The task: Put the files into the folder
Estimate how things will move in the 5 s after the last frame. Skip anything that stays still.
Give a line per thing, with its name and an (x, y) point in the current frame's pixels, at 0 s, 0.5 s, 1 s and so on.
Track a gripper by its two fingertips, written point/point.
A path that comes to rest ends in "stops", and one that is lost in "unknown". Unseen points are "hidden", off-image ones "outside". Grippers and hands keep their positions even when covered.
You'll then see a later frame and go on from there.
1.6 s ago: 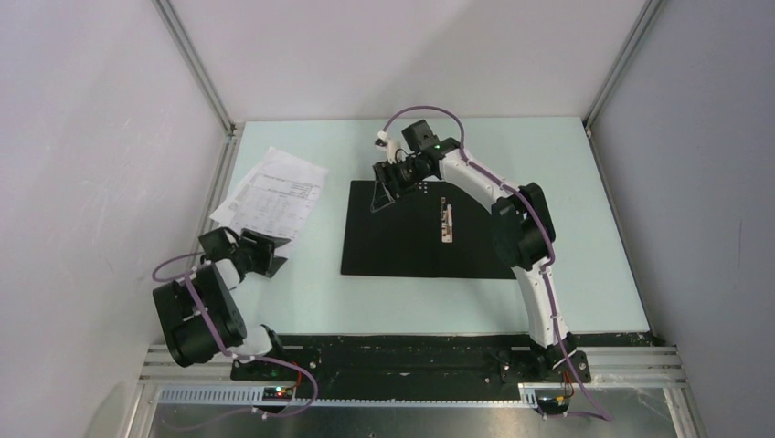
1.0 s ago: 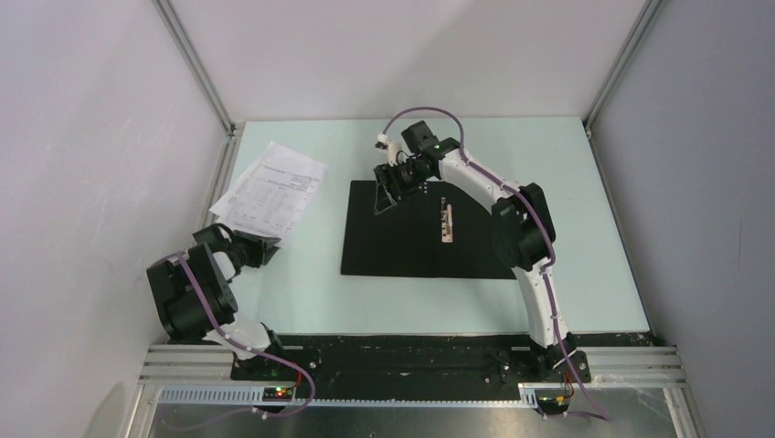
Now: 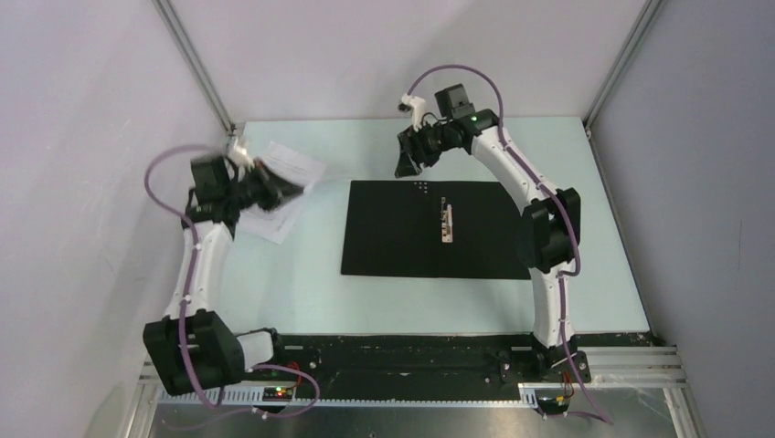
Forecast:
printed form sheet with tables: (318, 179) (359, 160) (387, 151) (373, 184) (364, 208) (381, 184) (386, 184) (396, 184) (452, 172) (466, 193) (479, 214)
robot's left gripper: (305, 188)/(305, 188) (361, 151)/(361, 151) (349, 177)/(349, 177) (329, 176)/(329, 176) (327, 185)/(327, 185) (337, 178)/(337, 178) (336, 176)/(336, 176) (329, 166)/(341, 179) (309, 131)/(340, 143) (314, 162)/(343, 171) (303, 187)/(331, 197)
robot's right gripper: (396, 175)/(408, 165) (437, 124)/(450, 115) (445, 146)/(457, 127) (412, 164)/(418, 140) (427, 221)/(429, 192) (412, 203)/(420, 177) (413, 179)/(420, 156) (412, 174)/(412, 174) (478, 163)/(478, 163) (527, 218)/(527, 218) (516, 216)/(516, 216)

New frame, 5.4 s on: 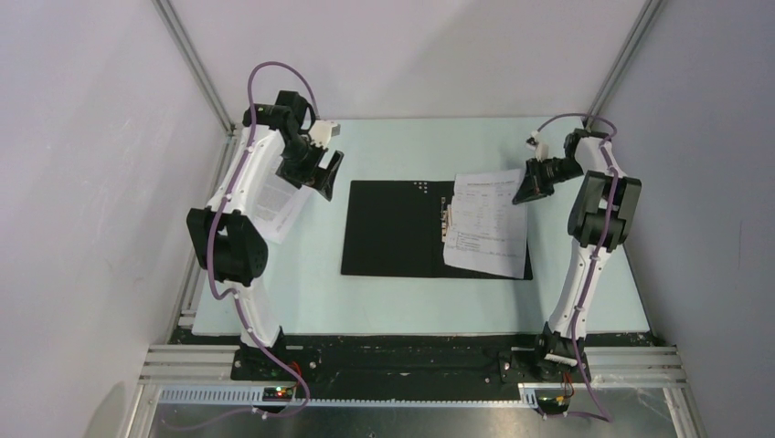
robot's left gripper: (301, 187)/(329, 197) (301, 187)/(329, 197) (301, 187)/(330, 197) (302, 190)/(330, 199) (302, 190)/(330, 199) (304, 194)/(331, 203) (262, 190)/(298, 196) (226, 214)/(262, 205) (256, 250)/(284, 231) (270, 255)/(280, 228) (268, 226)/(271, 210)
robot's right gripper: (513, 202)/(513, 202) (507, 205)/(507, 205) (507, 203)/(507, 203) (504, 201)/(504, 201) (502, 202)/(503, 202) (497, 200)/(514, 205) (515, 184)/(541, 184) (419, 164)/(439, 155) (366, 192)/(384, 190) (370, 198)/(389, 195) (380, 192)/(400, 188)

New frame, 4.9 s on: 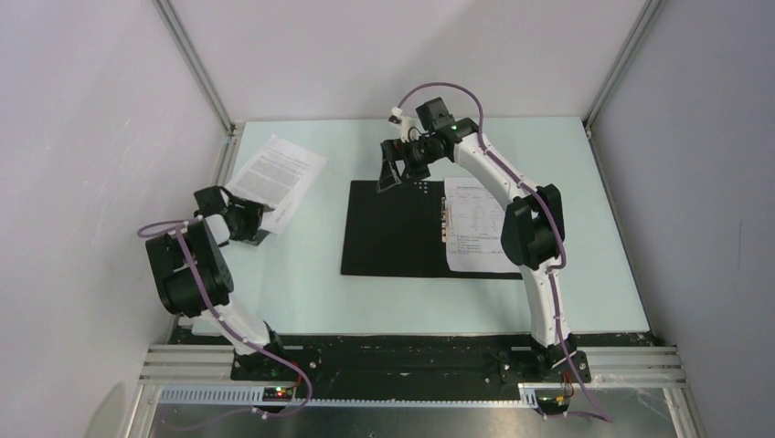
printed text sheet: (274, 184) (271, 172) (294, 191) (299, 205) (298, 218) (300, 228) (302, 230) (302, 230) (302, 230) (301, 229) (306, 201)
printed text sheet: (272, 186) (271, 173) (294, 192) (299, 206) (298, 219) (300, 229) (302, 231) (302, 231) (302, 232) (301, 237) (291, 258)
robot's left gripper: (268, 232)/(272, 211) (273, 214)/(273, 214) (290, 237)/(290, 237) (282, 242)/(282, 242) (282, 251)/(282, 251) (287, 261)/(287, 261) (289, 261)/(289, 261) (289, 261)/(289, 261) (290, 260)/(290, 260) (291, 261)/(291, 261) (264, 248)/(285, 230)
robot's right gripper: (379, 190)/(398, 186) (382, 195)/(402, 190) (380, 191)/(399, 185) (369, 184)/(385, 188) (350, 190)/(362, 194) (335, 216)/(337, 190) (328, 251)/(321, 225) (317, 259)/(311, 232) (311, 267)/(306, 242) (302, 246)/(302, 242) (310, 192)/(310, 192)

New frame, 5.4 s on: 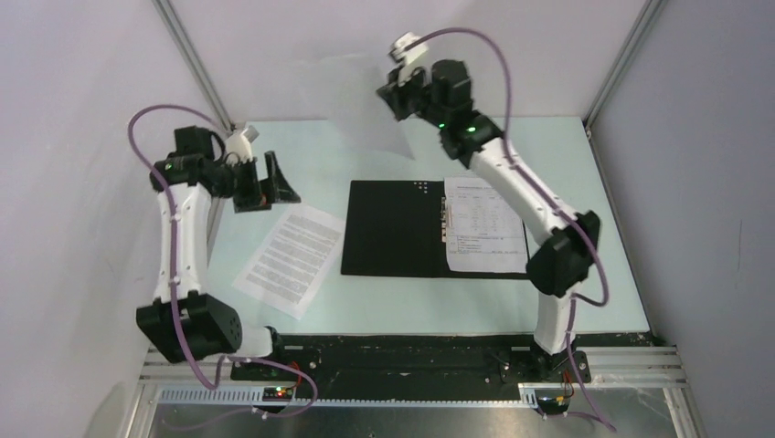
printed text sheet: (357, 104) (446, 151) (536, 204) (518, 214) (505, 222) (501, 224) (495, 224) (493, 223) (492, 223) stops
robot's left gripper: (272, 206)/(299, 199) (310, 170)/(337, 167) (309, 170)/(337, 166) (307, 177)/(336, 173) (304, 181)/(334, 179) (306, 181)/(337, 181) (306, 181)/(337, 181) (308, 190)/(339, 189) stops
robot's right gripper: (379, 92)/(379, 92) (534, 137)/(534, 137) (540, 162)/(540, 162) (490, 180)/(490, 180) (476, 198)/(476, 198) (461, 192)/(473, 195) (501, 173)/(523, 182) (521, 187)/(543, 193) (513, 210)/(536, 217) (502, 220)/(525, 228) (509, 204)/(535, 210)

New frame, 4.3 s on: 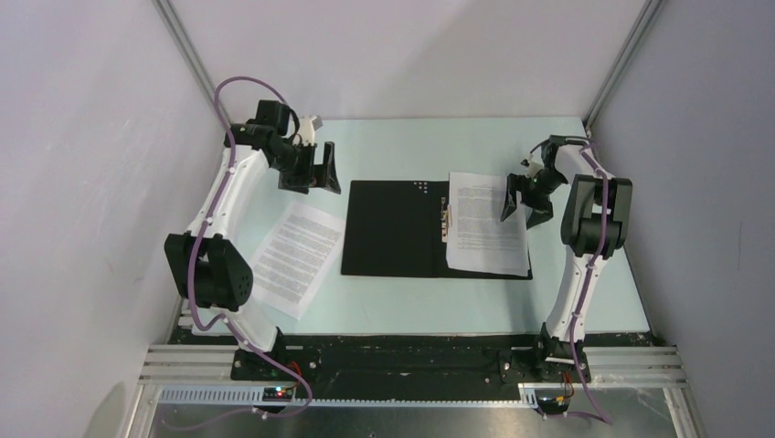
robot's left gripper: (310, 191)/(339, 191) (313, 193)/(342, 192) (310, 197)/(340, 197) (306, 198)/(337, 199) (307, 198)/(337, 199) (307, 198)/(337, 199) (307, 201)/(337, 202) stops
robot's right gripper: (503, 220)/(526, 227) (501, 218)/(525, 224) (511, 176)/(535, 180) (497, 178)/(521, 181) (491, 181)/(515, 184) (498, 175)/(523, 172) (459, 180)/(468, 158) (456, 189)/(461, 167) (456, 200)/(459, 178) (456, 211)/(457, 191) (453, 218)/(452, 197)

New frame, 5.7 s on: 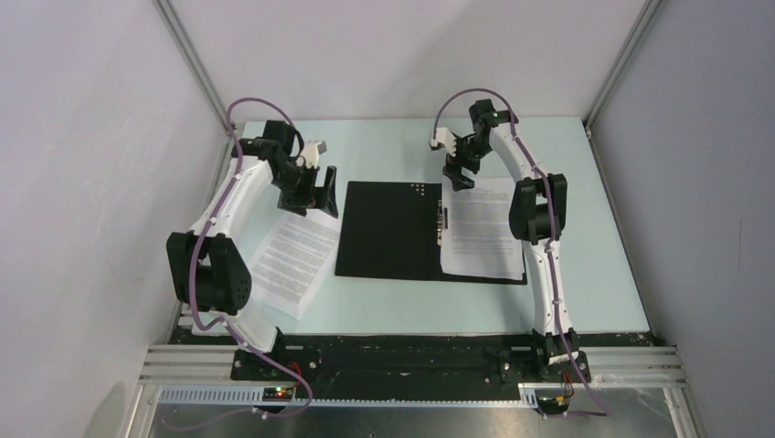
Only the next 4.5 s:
robot's left gripper: (307, 214)/(337, 215) (305, 213)/(335, 215) (304, 217)/(334, 219) (305, 217)/(335, 219) (307, 217)/(336, 219) (307, 216)/(337, 218) (290, 198)/(323, 199) (291, 201)/(324, 201) (291, 202)/(324, 202) (274, 202)/(308, 201)
robot's right gripper: (454, 190)/(456, 165) (456, 203)/(455, 181) (455, 206)/(454, 183) (449, 205)/(452, 182) (450, 208)/(452, 186) (445, 186)/(454, 164) (506, 184)/(534, 184) (496, 213)/(524, 218) (484, 216)/(510, 222) (487, 217)/(516, 222)

